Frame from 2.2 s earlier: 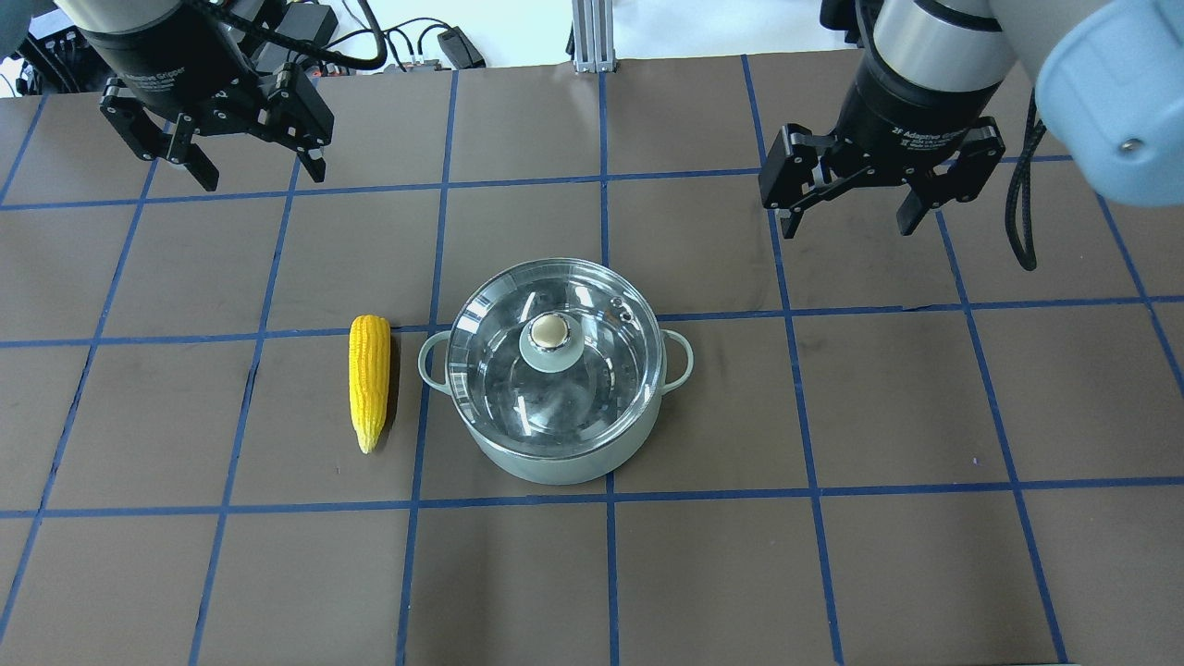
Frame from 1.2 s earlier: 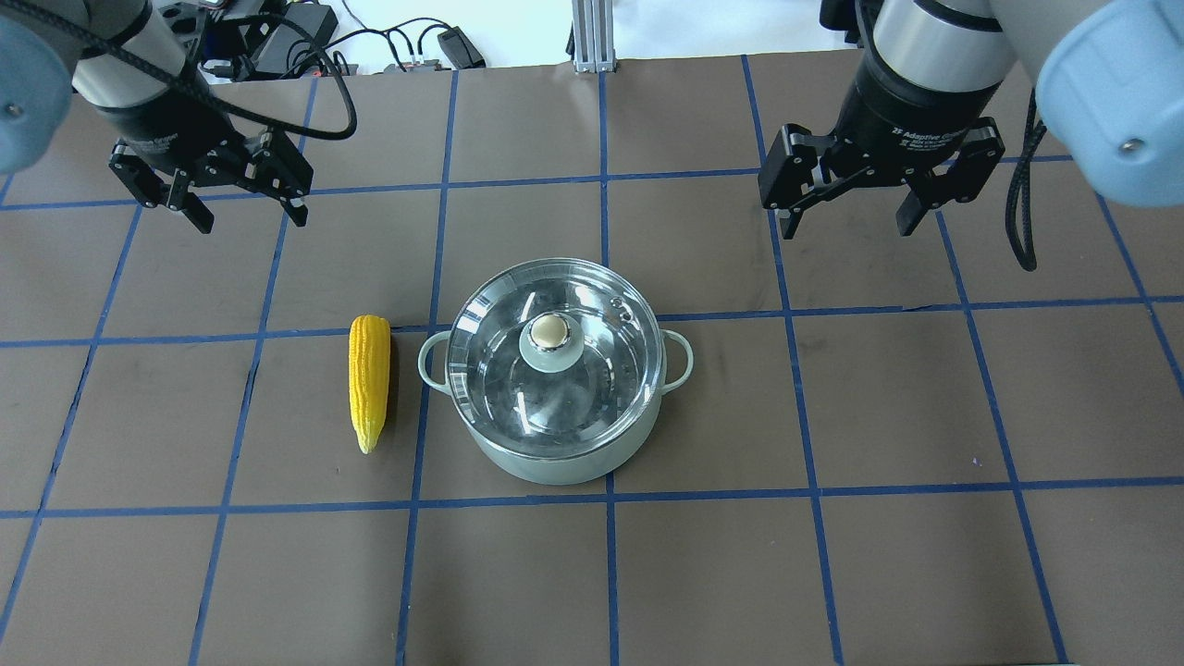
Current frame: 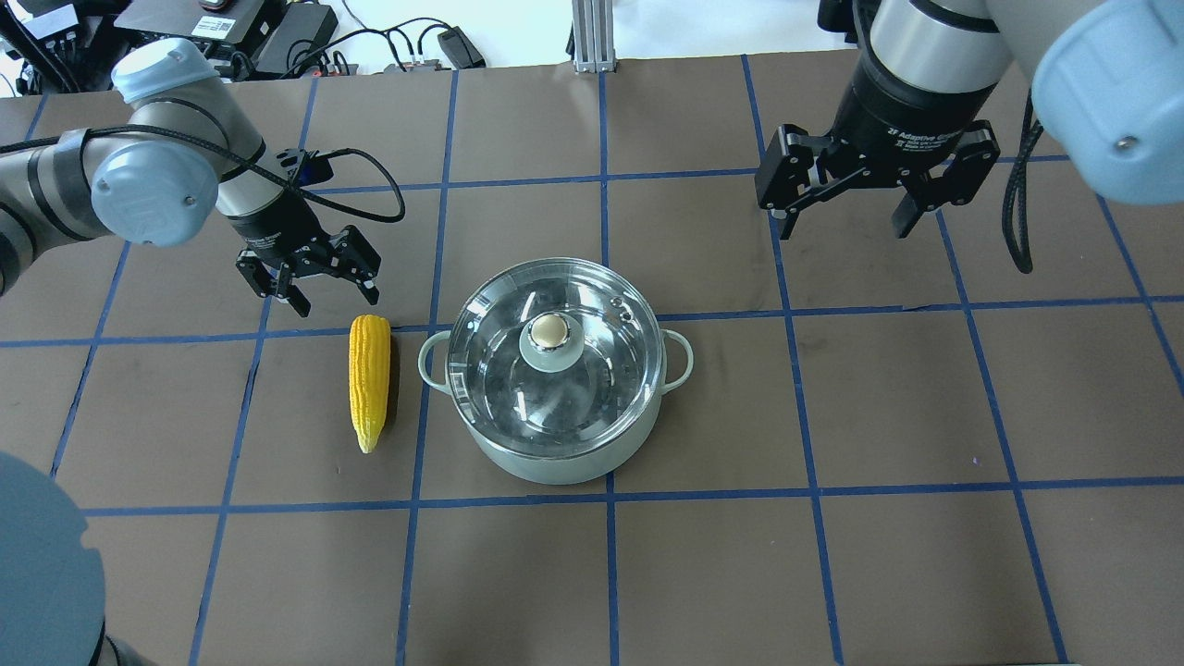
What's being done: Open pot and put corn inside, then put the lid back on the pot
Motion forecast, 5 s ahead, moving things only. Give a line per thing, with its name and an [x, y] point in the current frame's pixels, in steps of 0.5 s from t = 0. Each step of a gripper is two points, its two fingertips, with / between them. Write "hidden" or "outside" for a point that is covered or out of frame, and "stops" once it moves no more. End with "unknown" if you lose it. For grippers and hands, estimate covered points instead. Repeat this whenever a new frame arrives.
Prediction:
yellow corn cob: [370, 381] [370, 381] [370, 381] [374, 381] [353, 377] [293, 360] [250, 341] [239, 327] [321, 327] [463, 335] [524, 354]
glass pot lid with knob: [555, 357] [555, 357] [555, 357] [555, 357] [555, 357] [555, 357] [562, 341] [605, 314] [763, 280] [825, 274] [828, 275]
robot's left gripper: [311, 313]/[374, 301] [326, 336]/[387, 323] [337, 357]/[396, 344] [348, 365]/[399, 353] [352, 354]/[380, 347] [285, 335]/[311, 331] [226, 301]/[255, 297] [219, 297]/[249, 293] [300, 297]/[329, 290] [454, 301]/[483, 295] [515, 324]/[543, 320]
robot's right gripper: [786, 232]/[894, 231] [691, 227]/[790, 237] [542, 267]/[627, 279] [507, 308]/[587, 313] [518, 327]/[575, 329] [527, 337]/[576, 338] [530, 334]/[573, 335] [573, 287]/[622, 287] [747, 247]/[806, 246] [807, 242]/[867, 243] [809, 243]/[869, 244]

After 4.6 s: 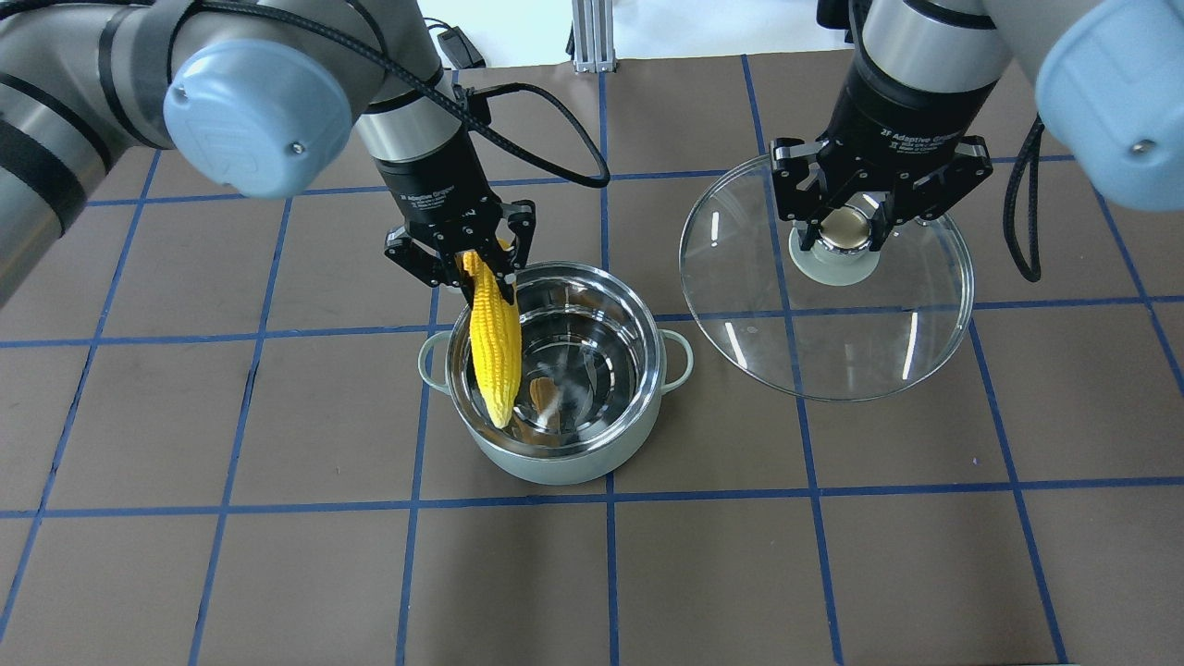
yellow corn cob: [494, 339] [533, 359] [547, 367] stops
glass pot lid with knob: [827, 274] [829, 276] [831, 280] [835, 286] [836, 290] [836, 292] [837, 292] [831, 291] [786, 292] [657, 307] [553, 350]
robot's left gripper: [481, 305]/[510, 299] [520, 329]/[546, 325] [534, 335]/[559, 331] [515, 335]/[570, 324] [452, 299]/[530, 285] [307, 219]/[395, 216] [255, 192]/[347, 198] stops
robot's right gripper: [807, 243]/[867, 244] [809, 244]/[869, 244] [811, 248]/[872, 248] [814, 256]/[876, 255] [816, 258]/[877, 257] [816, 259]/[877, 258] [816, 261]/[877, 260] [813, 259]/[873, 259] [769, 261]/[827, 261] [650, 271]/[702, 275] [534, 317]/[580, 323]

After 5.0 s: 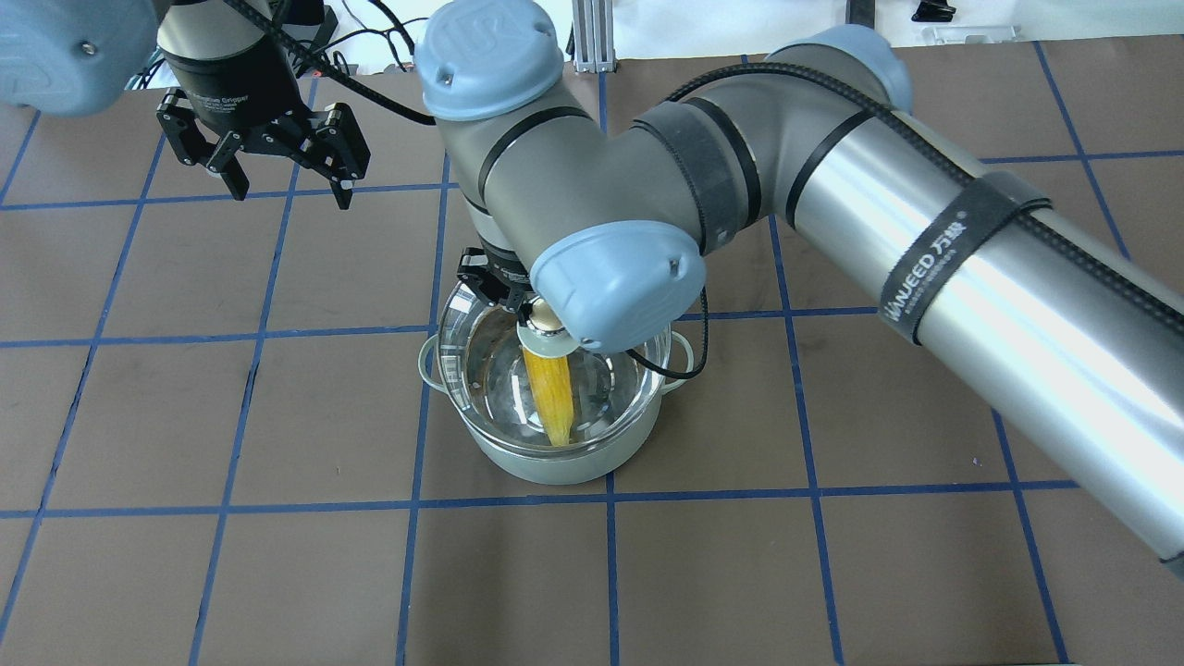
robot's right gripper: [536, 316]/[582, 322] [512, 331]/[556, 336] [525, 331]/[569, 334] [533, 333]/[576, 337] [534, 337]/[577, 341] [529, 331]/[572, 335] [532, 336]/[574, 339] [532, 337]/[574, 341] [525, 341]/[567, 345] [521, 336]/[575, 340] [561, 272]/[650, 279]

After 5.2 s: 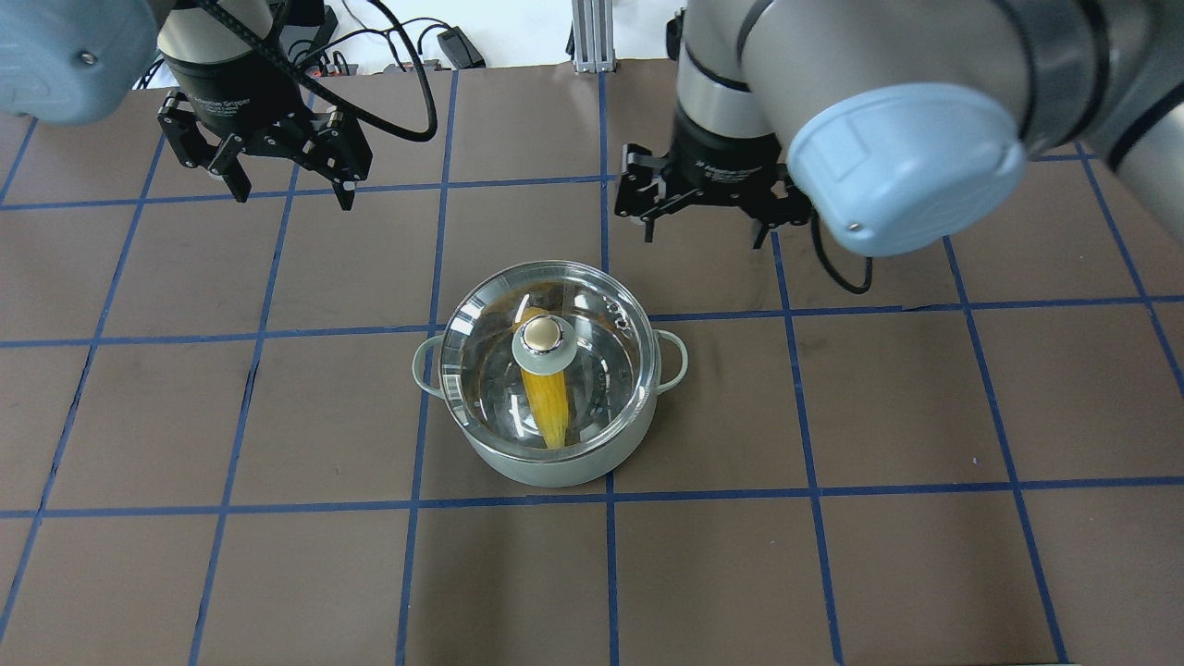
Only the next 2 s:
robot's left gripper: [250, 197]/[345, 204] [254, 177]/[349, 182] [285, 178]/[377, 178] stops
robot's right gripper: [636, 240]/[733, 247] [802, 197]/[908, 203] [818, 196]/[925, 200] stops

